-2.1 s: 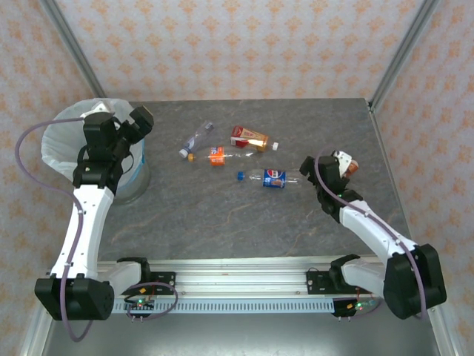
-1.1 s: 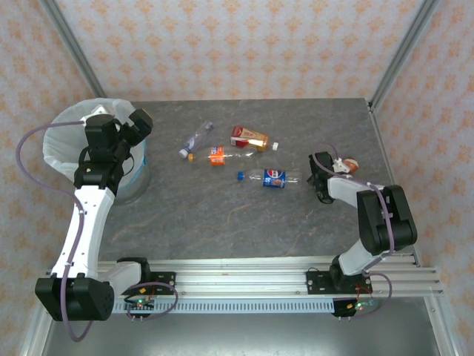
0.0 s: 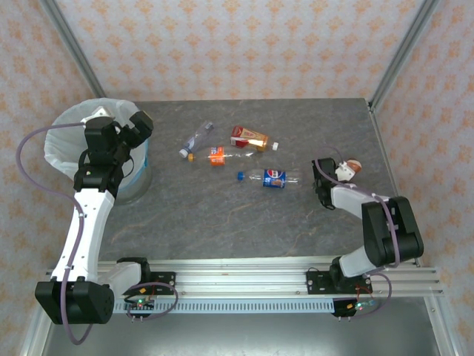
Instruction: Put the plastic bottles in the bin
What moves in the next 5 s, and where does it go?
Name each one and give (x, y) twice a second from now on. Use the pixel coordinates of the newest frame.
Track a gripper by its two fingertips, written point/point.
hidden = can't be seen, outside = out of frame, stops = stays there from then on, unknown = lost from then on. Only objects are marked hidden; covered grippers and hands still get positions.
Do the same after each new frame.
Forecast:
brown coffee bottle: (344, 171) (334, 155) (303, 148) (272, 141) (247, 141) (221, 141) (219, 141) (217, 142) (216, 142) (215, 142) (188, 129)
bin with white liner: (98, 151) (101, 155) (118, 158) (130, 156) stops
robot's left gripper: (121, 135)/(143, 118) (134, 135)/(154, 119) (157, 134)/(177, 122) (167, 135)/(188, 124) (176, 129)/(197, 121) (210, 137)/(232, 136) (217, 131)/(231, 129) (217, 130)/(229, 128) (214, 129)/(225, 126) (211, 128)/(222, 125) (187, 112)/(200, 110)
robot's right gripper: (327, 183)/(332, 188) (319, 169)/(325, 174) (292, 164)/(298, 166) (266, 161)/(272, 161) (248, 163)/(254, 162) (225, 163)/(230, 160) (220, 167)/(225, 163) (219, 167)/(227, 161) (225, 165)/(240, 155) (243, 156)/(267, 150) (252, 151)/(278, 150)

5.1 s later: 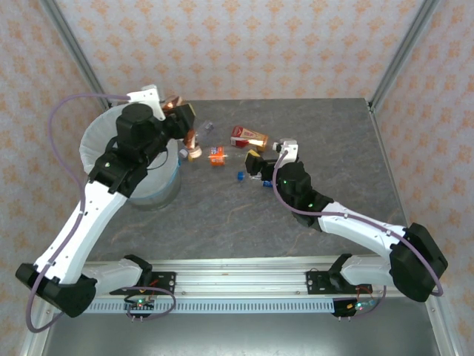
brown coffee bottle: (182, 126) (138, 123) (127, 147) (126, 155) (128, 162) hidden hidden (130, 165) (130, 165) (124, 166) (111, 169)
bin with white liner: (130, 156) (130, 156) (130, 156) (130, 156) (130, 156) (130, 156) (130, 156) (130, 156) (130, 156) (124, 156) (110, 159)
robot's left gripper: (174, 110)/(188, 107) (120, 110)/(136, 104) (110, 134)/(124, 126) (106, 146)/(122, 136) (105, 148)/(134, 131) (161, 130)/(190, 126) (206, 136)/(233, 138) (213, 142)/(240, 142) (201, 145)/(228, 144) (182, 151)/(209, 146) (166, 149)/(193, 143)
robot's right gripper: (253, 151)/(279, 150) (252, 153)/(279, 152) (253, 153)/(279, 153) (252, 155)/(277, 155) (251, 155)/(277, 155) (252, 155)/(277, 155) (268, 152)/(294, 156) (278, 168)/(303, 164) (282, 179)/(300, 166) (284, 187)/(297, 170) (279, 192)/(290, 175)

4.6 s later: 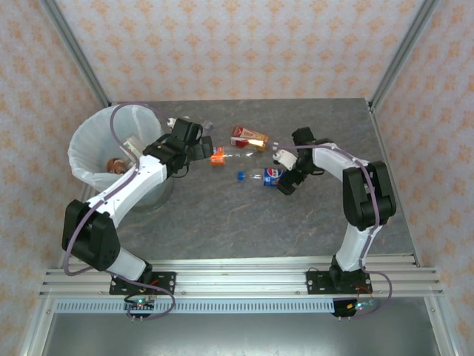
brown coffee bottle: (121, 167) (108, 169) (99, 171) stops
Pepsi bottle with blue cap: (270, 177) (270, 177) (269, 177) (266, 175) (261, 172) (253, 156) (241, 156) (236, 159) (232, 160) (230, 161) (223, 157)
bin with white liner: (121, 157) (108, 159) (97, 160) stops
robot's left gripper: (178, 150)/(205, 144) (162, 149)/(189, 142) (155, 150)/(182, 142) (169, 151)/(194, 142) (185, 147)/(209, 140) (205, 145)/(227, 142) (216, 143)/(235, 141) (216, 126)/(234, 122) (222, 128)/(230, 127) (222, 128)/(229, 127) (213, 122)/(220, 121)
robot's right gripper: (283, 189)/(296, 172) (278, 193)/(289, 175) (280, 193)/(288, 180) (280, 197)/(287, 186) (271, 191)/(279, 181) (255, 179)/(265, 172) (241, 178)/(250, 171) (236, 182)/(245, 176) (232, 184)/(240, 176) (231, 185)/(241, 176) (239, 179)/(258, 163)

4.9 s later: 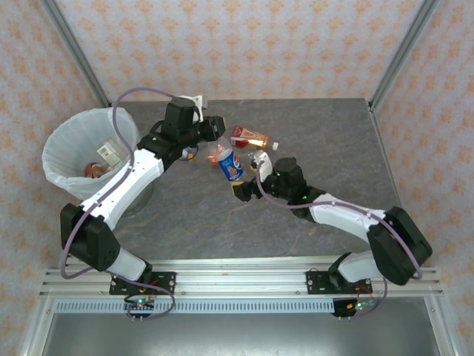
Pepsi bottle with blue cap: (227, 159) (207, 148) (180, 145) (148, 146) (116, 148) (110, 148) (113, 149) (116, 155) (97, 159) (77, 162) (77, 162)
robot's left gripper: (215, 124)/(222, 123) (192, 113)/(200, 111) (138, 104)/(148, 101) (74, 95)/(85, 89) (50, 114)/(61, 106) (76, 128)/(84, 121) (79, 137)/(104, 117) (98, 126)/(123, 107) (130, 114)/(156, 102) (177, 118)/(202, 111) (205, 125)/(231, 124)
robot's right gripper: (233, 183)/(251, 167) (254, 168)/(279, 156) (250, 167)/(275, 155) (250, 167)/(274, 155) (249, 168)/(273, 156) (249, 170)/(273, 157) (249, 170)/(273, 158) (248, 169)/(272, 158) (249, 169)/(272, 158) (251, 167)/(275, 157) (263, 161)/(289, 156)

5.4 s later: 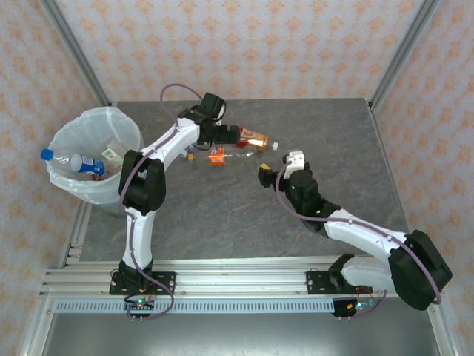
clear bottle with orange label: (223, 156) (227, 164) (232, 180) (234, 189) (236, 194) (239, 194) (241, 192) (238, 178) (235, 163) (216, 145) (184, 118)
robot's left gripper: (211, 139)/(234, 138) (215, 154)/(237, 152) (221, 167)/(243, 168) (232, 176)/(253, 186) (235, 182)/(250, 200) (244, 182)/(253, 198) (246, 180)/(254, 193) (242, 163)/(254, 174) (235, 149)/(250, 156) (211, 131)/(229, 135) (180, 100)/(201, 100)
robot's right gripper: (265, 165)/(292, 161) (265, 166)/(286, 174) (269, 167)/(279, 186) (267, 162)/(272, 183) (270, 159)/(274, 179) (302, 158)/(308, 178) (303, 163)/(315, 182) (299, 157)/(315, 173) (287, 153)/(304, 164) (258, 154)/(278, 156) (256, 149)/(276, 150)

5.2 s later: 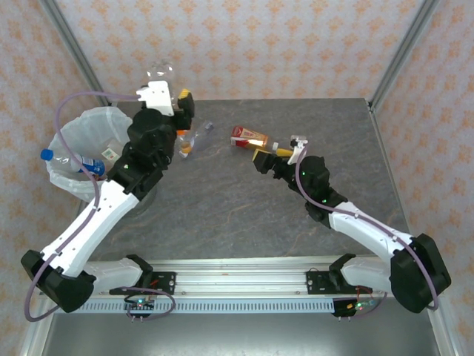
clear bottle with orange label: (172, 108) (103, 102) (73, 123) (96, 131) (118, 139) (121, 144) (120, 145) (118, 147) stops
robot's left gripper: (161, 92)/(183, 91) (78, 89)/(99, 79) (52, 123)/(66, 105) (61, 143)/(74, 113) (61, 128)/(77, 98) (100, 110)/(120, 89) (103, 117)/(124, 95) (149, 106)/(175, 95) (182, 111)/(209, 107) (187, 119)/(213, 118) (187, 125)/(212, 125)
robot's right gripper: (257, 151)/(277, 151) (258, 153)/(278, 151) (258, 153)/(279, 151) (258, 153)/(278, 151) (258, 153)/(278, 152) (258, 154)/(278, 153) (257, 155)/(277, 154) (258, 155)/(278, 157) (263, 155)/(284, 158) (265, 158)/(285, 163) (268, 160)/(289, 165)

